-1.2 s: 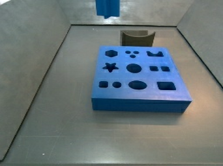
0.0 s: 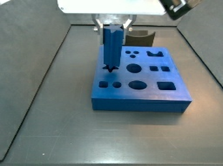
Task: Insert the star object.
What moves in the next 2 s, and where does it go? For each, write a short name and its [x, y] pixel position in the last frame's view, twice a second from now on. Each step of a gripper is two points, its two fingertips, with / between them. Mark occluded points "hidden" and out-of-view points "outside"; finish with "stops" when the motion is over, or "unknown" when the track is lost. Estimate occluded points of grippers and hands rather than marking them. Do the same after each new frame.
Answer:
blue star peg: [113, 46] [111, 51] [112, 51] [112, 54] [111, 63]
robot gripper: [102, 44]/[124, 44] [101, 49]/[121, 49] [103, 49]/[123, 48] [102, 52]/[122, 51] [102, 62]/[120, 60]

